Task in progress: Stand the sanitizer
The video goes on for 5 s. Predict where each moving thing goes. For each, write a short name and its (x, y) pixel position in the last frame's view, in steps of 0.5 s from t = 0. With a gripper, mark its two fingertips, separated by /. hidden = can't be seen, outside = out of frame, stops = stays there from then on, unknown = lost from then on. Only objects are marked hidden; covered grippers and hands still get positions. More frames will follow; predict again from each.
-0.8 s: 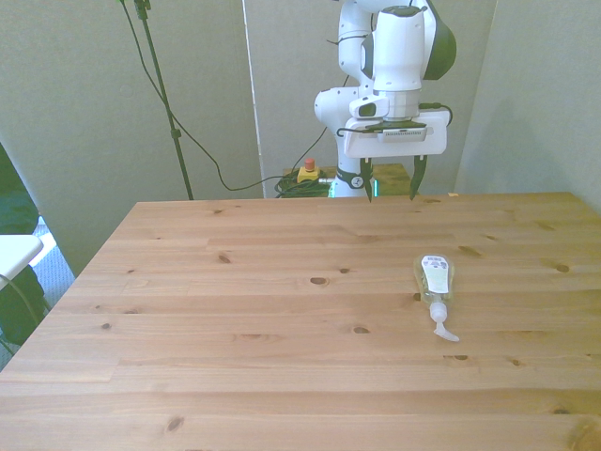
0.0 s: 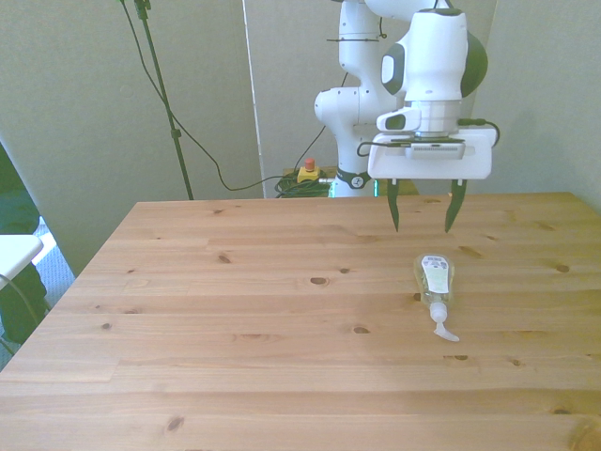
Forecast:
clear sanitizer pump bottle: (436, 291) (436, 291) (436, 291) (436, 291) (436, 291) (432, 291) (427, 290) (423, 288) (419, 287) (415, 294) (411, 308)
white gripper with dark fingers: (397, 232)/(446, 233) (419, 280)/(474, 287) (411, 311)/(467, 320) (405, 324)/(459, 335) (408, 326)/(451, 335) (412, 326)/(439, 332) (414, 321)/(429, 324) (411, 296)/(427, 300) (408, 271)/(425, 276) (407, 264)/(424, 270) (404, 279)/(422, 286)

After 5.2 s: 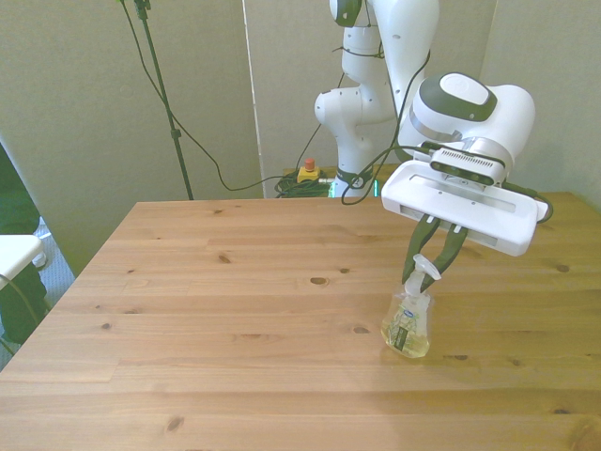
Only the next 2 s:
white gripper with dark fingers: (403, 285)/(421, 292) (403, 290)/(421, 299) (403, 274)/(431, 283) (404, 258)/(442, 267) (405, 241)/(453, 252)

